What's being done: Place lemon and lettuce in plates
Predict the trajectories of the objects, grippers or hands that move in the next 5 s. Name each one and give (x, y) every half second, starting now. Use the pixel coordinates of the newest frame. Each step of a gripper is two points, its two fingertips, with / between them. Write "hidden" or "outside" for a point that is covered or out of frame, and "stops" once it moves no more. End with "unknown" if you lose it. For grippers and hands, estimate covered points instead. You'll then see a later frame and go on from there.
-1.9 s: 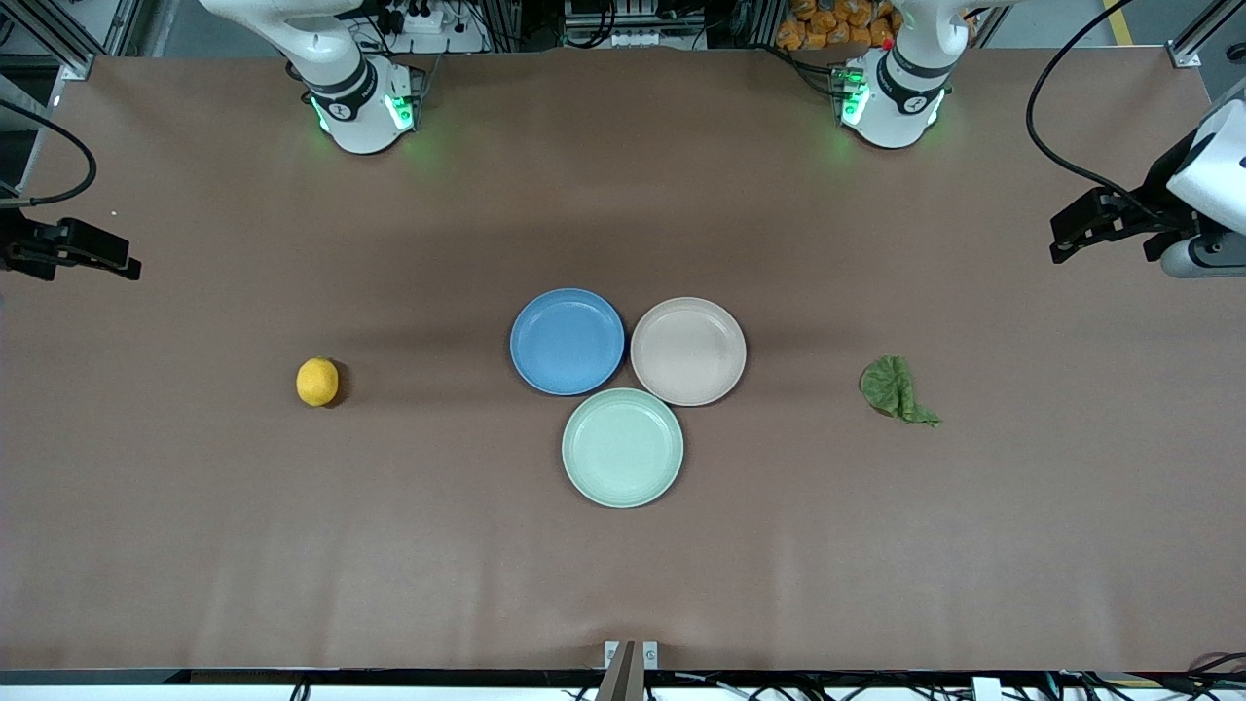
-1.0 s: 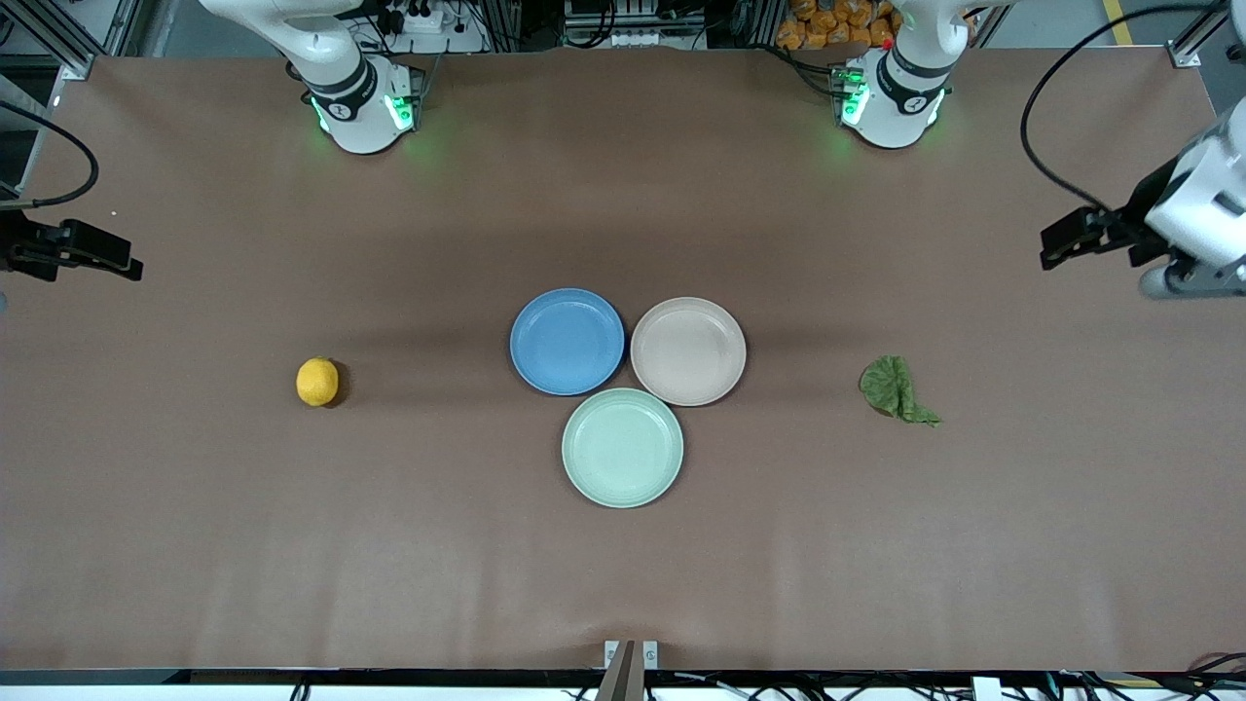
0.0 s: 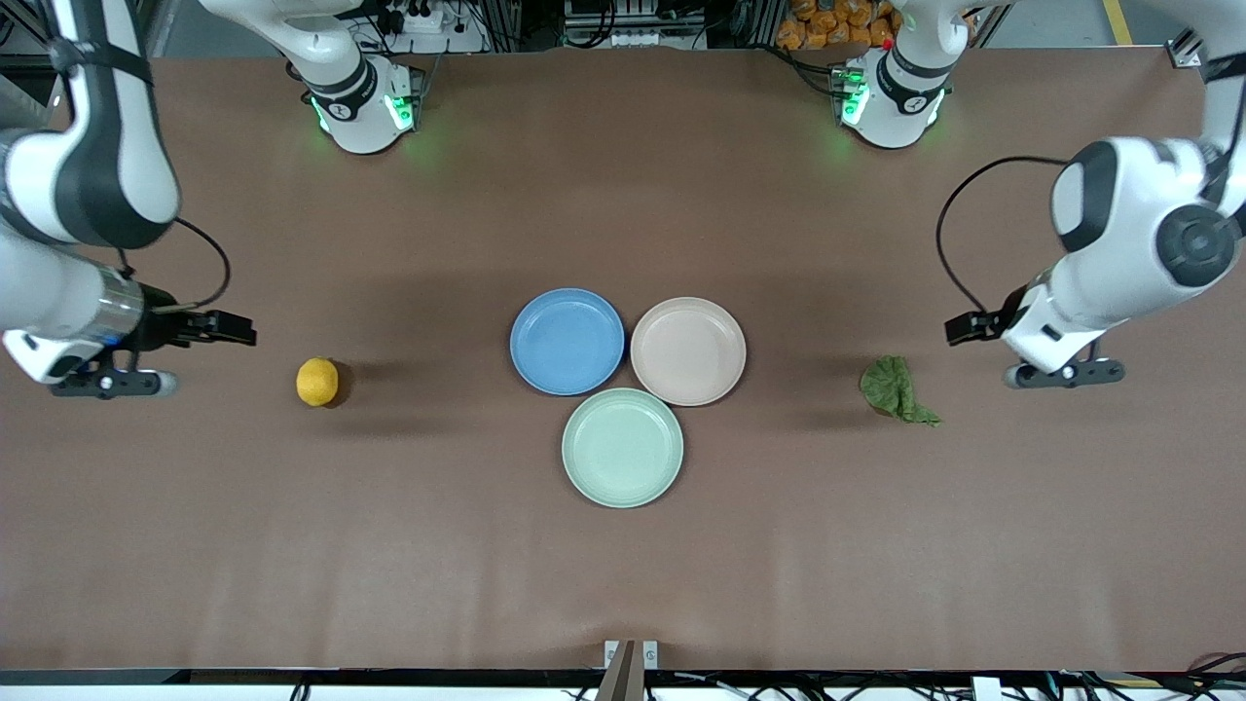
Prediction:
yellow lemon: (317, 382) (317, 382) (317, 382) (317, 382) (319, 382) (324, 381) (343, 379) (422, 374) (493, 346) (543, 334) (558, 338)
green lettuce leaf: (894, 389) (894, 389) (894, 389) (895, 390) (897, 391) (897, 391) (887, 389) (857, 388) (808, 379) (758, 361) (725, 346)
robot's left gripper: (954, 340)/(1014, 336) (910, 367)/(963, 363) (883, 379)/(932, 376) (874, 383)/(922, 380) (876, 388)/(906, 385) (887, 388)/(888, 388) (880, 389)/(882, 389) (849, 389)/(851, 389) (803, 386)/(805, 385) (753, 365)/(755, 364) (721, 342)/(723, 342)
robot's right gripper: (190, 340)/(250, 338) (241, 359)/(295, 358) (274, 374)/(326, 373) (291, 381)/(340, 379) (301, 384)/(348, 382) (314, 385)/(344, 383) (329, 382)/(361, 379) (411, 375)/(444, 373) (485, 344)/(517, 344) (530, 328)/(562, 326) (545, 342)/(575, 340)

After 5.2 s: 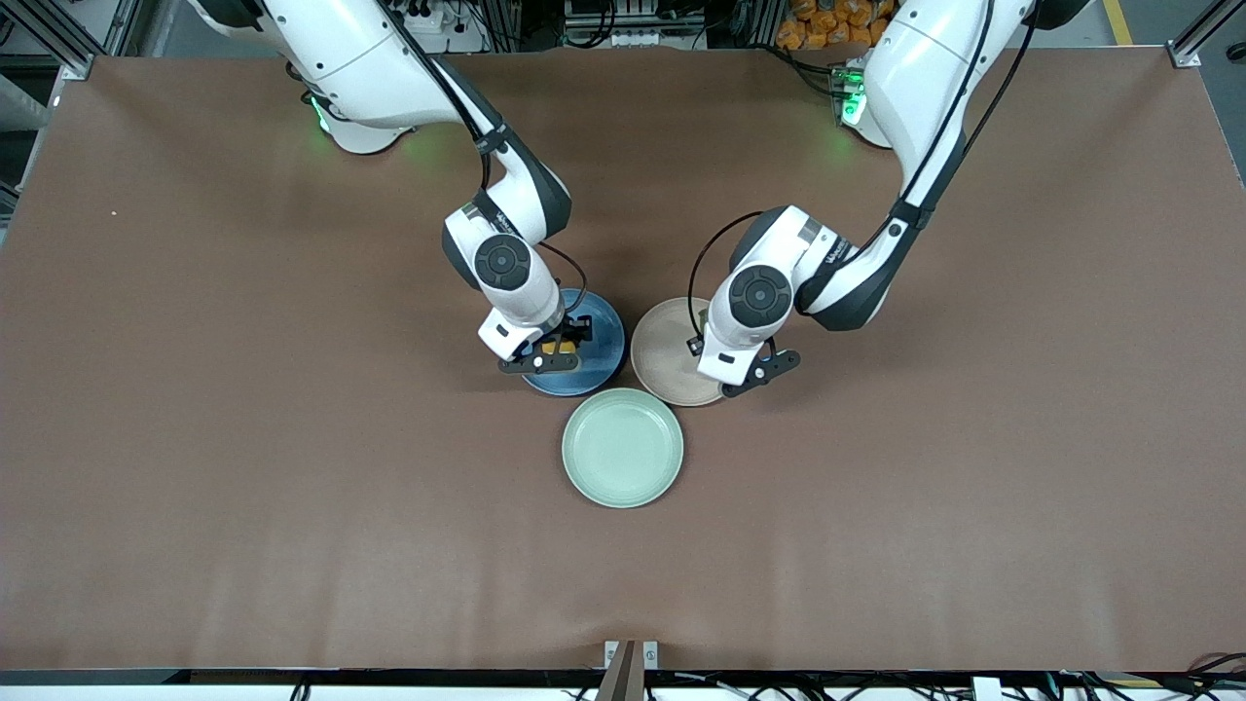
robot's left gripper: (717, 340)/(719, 339) (706, 363)/(739, 346) (750, 380)/(807, 361) (830, 387)/(894, 373) (930, 360)/(1003, 353) (960, 325)/(1036, 315) (989, 306)/(1068, 295) (1043, 275)/(1126, 269) (1064, 235)/(1150, 231) (1070, 222)/(1154, 218) (1059, 212)/(1144, 211)
robot's right gripper: (545, 344)/(576, 342) (530, 355)/(579, 353) (501, 366)/(554, 363) (409, 391)/(465, 379) (306, 397)/(366, 393) (200, 398)/(265, 399) (122, 367)/(193, 369) (88, 310)/(162, 313) (81, 278)/(156, 279) (92, 261)/(161, 261) (90, 260)/(159, 261)

